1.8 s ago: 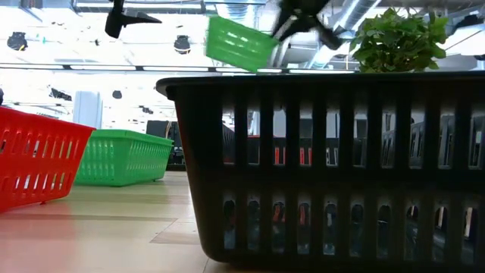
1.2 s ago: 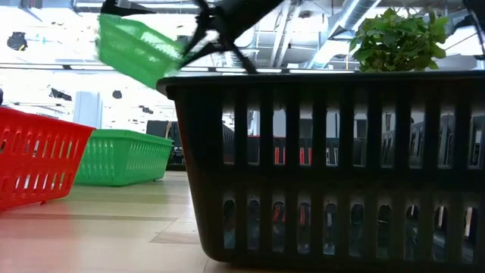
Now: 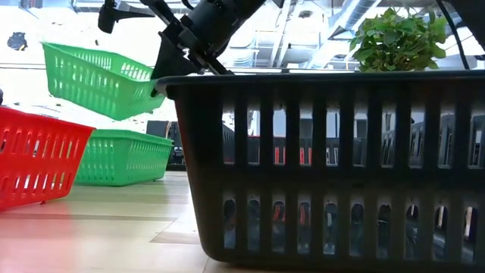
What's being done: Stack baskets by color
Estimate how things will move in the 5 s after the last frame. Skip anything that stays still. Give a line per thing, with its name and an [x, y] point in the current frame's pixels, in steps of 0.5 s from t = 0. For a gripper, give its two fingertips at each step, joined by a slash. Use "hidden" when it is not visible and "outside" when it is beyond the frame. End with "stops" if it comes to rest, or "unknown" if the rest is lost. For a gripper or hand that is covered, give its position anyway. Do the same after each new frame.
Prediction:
green plastic basket: [105, 80] [110, 88] [112, 92] [112, 92] [112, 92] [111, 91] [109, 90] [103, 99] [105, 134] [106, 140] [107, 147]
robot's left gripper: [155, 16]/outside [155, 16]/outside [155, 16]/outside [154, 17]/outside [154, 18]/outside [154, 17]/outside [154, 17]/outside [154, 17]/outside [154, 18]/outside [149, 30]/[159, 6] outside
robot's right gripper: [151, 86]/[152, 87] [158, 93]/[158, 94] [158, 94]/[159, 95] [157, 94]/[158, 94] [157, 95]/[158, 96] [156, 94]/[157, 96] [146, 102]/[149, 105] [148, 106]/[151, 109] [145, 103]/[158, 115] [170, 84]/[184, 95] [182, 21]/[195, 36]

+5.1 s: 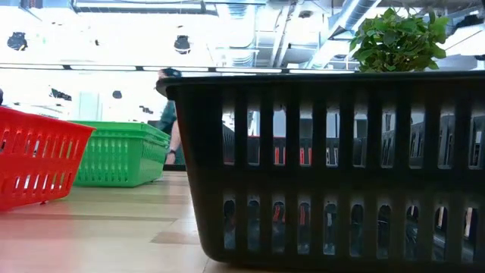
black plastic basket: [333, 171] [333, 171] [333, 171] [333, 171] [333, 171] [333, 171] [333, 171] [353, 172] [363, 76] [371, 29] [377, 12]
robot's right gripper: outside outside outside outside outside [368, 32]/[417, 58] [391, 85]/[455, 110] [420, 159]/[457, 171] [401, 98]/[402, 99] [393, 14]/[393, 14] [390, 23]/[391, 23]

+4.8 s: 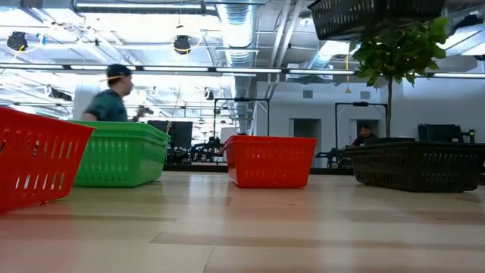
black plastic basket: [377, 11] [379, 16] [380, 21] [388, 34] [419, 66] [431, 76] [433, 97] [430, 97] [417, 108] [411, 120] [413, 131]
robot's right gripper: [390, 15]/[391, 16] [380, 28]/[381, 28] [397, 27]/[398, 27] [388, 32]/[390, 33] [436, 62]/[438, 62] [451, 75]/[453, 75] [453, 102]/[454, 102] [441, 97]/[442, 98] [423, 108]/[424, 109] [418, 118]/[420, 119] [420, 123]/[426, 124]

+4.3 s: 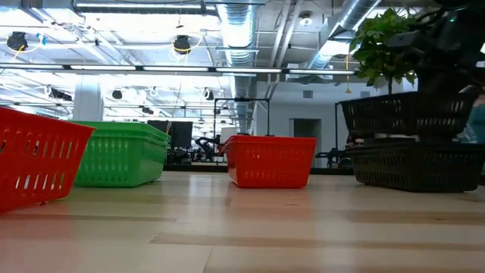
black plastic basket: [409, 114] [412, 126] [415, 137] [415, 138] [416, 156] [417, 160] stops
red plastic basket: [36, 158] [36, 158] [36, 158] [36, 158] [36, 158] [36, 158] [36, 158] [36, 158] [49, 137] [65, 111] [124, 79]
robot's left gripper: outside outside outside outside outside outside [8, 56]/[28, 28] outside outside outside [141, 50]/[141, 50]
robot's right gripper: [418, 114]/[420, 115] [417, 122]/[421, 123] [421, 125]/[435, 128] [404, 100]/[419, 105] [422, 124]/[431, 126] [370, 57]/[375, 64] [405, 69]/[410, 78] [408, 63]/[413, 73] [408, 62]/[412, 71] [402, 47]/[407, 57] [397, 7]/[401, 19]

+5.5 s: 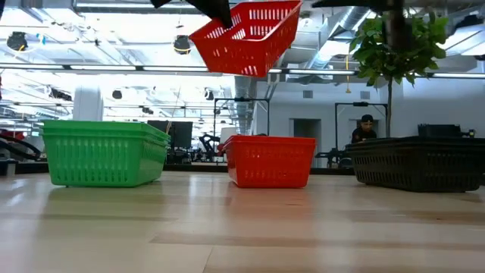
red plastic basket: [247, 38] [242, 38] [236, 38] [231, 38] [239, 42] [278, 101] [277, 98] [274, 93] [268, 107] [281, 104] [289, 106]
robot's left gripper: [229, 29]/[229, 29] [222, 27]/[222, 27] [218, 29]/[218, 29] [217, 24]/[218, 24] [207, 7]/outside outside outside outside outside stops
robot's right gripper: outside/[316, 4] [262, 1]/[273, 20] [258, 31]/[264, 38] [262, 30]/[262, 31] [269, 28]/[269, 29] [301, 73]/[301, 73] [297, 69]/[297, 69] [293, 65]/[293, 65] [290, 82]/[290, 82] [297, 78]/[297, 78] [304, 83]/[304, 83]

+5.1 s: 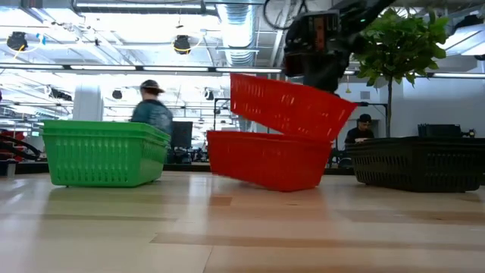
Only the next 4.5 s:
red plastic basket: [291, 107] [294, 125] [306, 141] [296, 153] [269, 154] [262, 153] stops
stack of red baskets: [269, 160] [292, 163] [304, 164] [295, 163] [269, 161] [262, 161] stops
robot's left gripper: outside outside outside outside outside outside outside outside outside [96, 30]/outside
robot's right gripper: [303, 90]/[303, 90] [298, 104]/[298, 105] [309, 123]/[309, 125] [293, 136]/[294, 138] [278, 141]/[280, 142] [277, 134]/[282, 137] [292, 26]/[300, 41] outside outside/[413, 16] [437, 6]/[411, 33]

